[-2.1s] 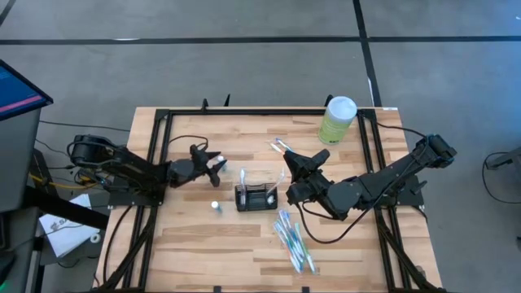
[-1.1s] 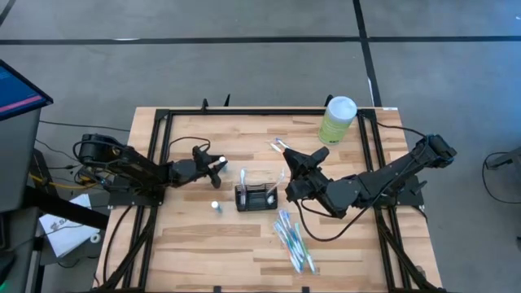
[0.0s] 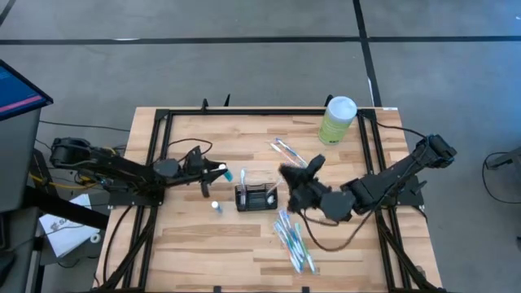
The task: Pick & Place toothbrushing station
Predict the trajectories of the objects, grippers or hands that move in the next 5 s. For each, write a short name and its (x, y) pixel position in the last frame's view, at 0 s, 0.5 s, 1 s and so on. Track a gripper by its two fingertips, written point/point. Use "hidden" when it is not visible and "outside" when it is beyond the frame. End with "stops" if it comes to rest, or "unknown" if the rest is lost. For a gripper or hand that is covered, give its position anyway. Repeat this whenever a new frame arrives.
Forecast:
teal toothpaste tube with white cap: (226, 173) (228, 183) (239, 188) (249, 192) (252, 193) (250, 194) stops
robot's left gripper: (226, 165)/(227, 169) (228, 176)/(228, 181) (241, 181)/(241, 186) (253, 184)/(253, 189) (255, 185)/(255, 190) (252, 185)/(253, 190) (255, 188)/(255, 193) (255, 188)/(255, 195) (255, 188)/(255, 194) (246, 194)/(246, 200) (230, 206)/(228, 213)
robot's right gripper: (279, 168)/(281, 166) (270, 207)/(270, 203) stops

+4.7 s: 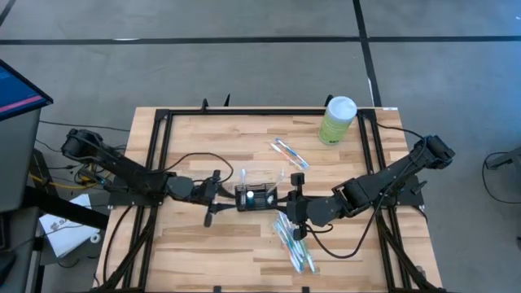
teal toothpaste tube with white cap: (217, 208) (217, 208) (217, 208) (217, 208) (217, 208) (217, 208) (217, 208) (217, 207) (220, 207) (224, 209) (231, 206)
robot's left gripper: (239, 199)/(238, 205) (228, 204)/(227, 211) (227, 201)/(226, 207) (227, 198)/(226, 208) (222, 199)/(221, 210) (221, 199)/(220, 210) (220, 199)/(219, 210) (220, 202)/(219, 208) (220, 203)/(220, 208) (226, 205)/(226, 209) (234, 204)/(233, 209)

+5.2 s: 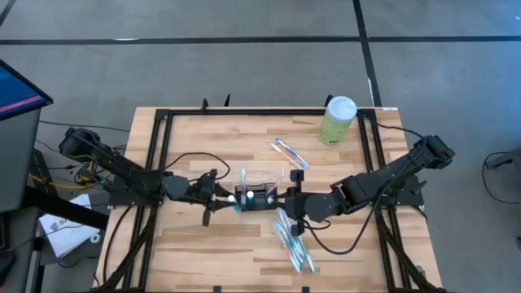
teal toothpaste tube with white cap: (234, 203) (253, 199) (257, 195) stops
robot's left gripper: (237, 197)/(236, 202) (255, 192)/(255, 197) (260, 186)/(260, 191) (261, 188)/(261, 192) (261, 188)/(261, 194) (261, 189)/(261, 195) (261, 189)/(261, 195) (262, 190)/(261, 198) (260, 191)/(260, 199) stops
robot's right gripper: (272, 202)/(272, 198) (271, 201)/(271, 197) (272, 201)/(272, 198) (272, 201)/(272, 198) (272, 201)/(272, 198) (272, 201)/(272, 198) (272, 201)/(272, 198) (272, 201)/(272, 198) (274, 195)/(274, 191) (279, 156)/(280, 153) (288, 140)/(290, 137)

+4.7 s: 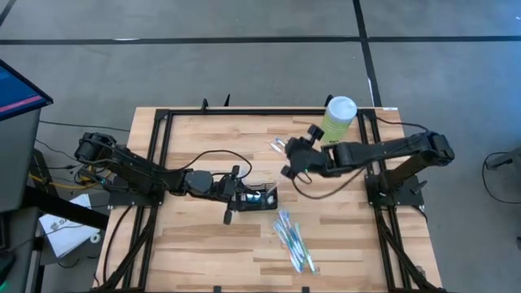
robot's right gripper: (286, 145)/(288, 142) (292, 137)/(293, 135) (291, 149)/(293, 147) (296, 156)/(298, 155) (294, 158)/(296, 157) (296, 158)/(298, 156) (295, 160)/(300, 155) (297, 159)/(299, 156) (297, 159)/(298, 158) (297, 157)/(297, 156) (292, 158)/(292, 158)

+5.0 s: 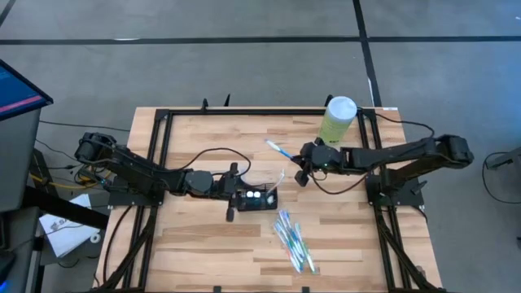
blue wrapped toothbrush: (285, 153) (279, 156) (274, 159) (264, 161) (261, 163) (262, 164) (262, 164) (259, 168) (248, 172) (239, 174) (239, 177)
robot's left gripper: (259, 190)/(258, 198) (260, 181)/(261, 188) (261, 159)/(263, 168) (256, 154)/(257, 163) (263, 151)/(264, 159) (269, 154)/(269, 159) (269, 157)/(269, 157) (262, 158)/(262, 158) (253, 165)/(254, 165) (247, 175)/(247, 175) (251, 180)/(251, 180)
robot's right gripper: (292, 158)/(292, 158) (294, 156)/(294, 156) (285, 161)/(285, 161) (273, 164)/(273, 164) (271, 165)/(271, 165) (272, 166)/(272, 165) (271, 166)/(272, 164) (274, 167)/(275, 160) (280, 169)/(280, 162) (281, 169)/(281, 165) (288, 168)/(288, 165)

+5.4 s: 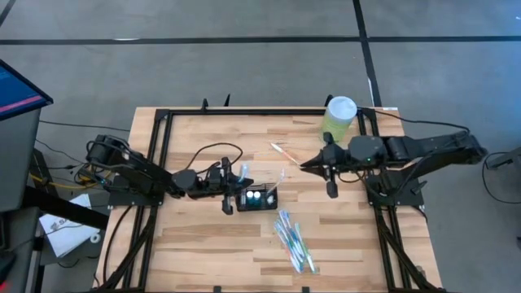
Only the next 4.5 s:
blue wrapped toothbrush: (242, 179) (244, 179) (245, 178) (245, 176) (246, 177) (252, 181) (253, 181) (249, 182) (242, 182) (240, 177)
robot's left gripper: (253, 182)/(253, 182) (256, 182)/(256, 182) (257, 180)/(257, 180) (258, 179)/(258, 179) (256, 179)/(256, 179) (262, 183)/(262, 183) (262, 184)/(262, 184) (260, 182)/(260, 186) (247, 177)/(247, 182) (242, 175)/(243, 179)

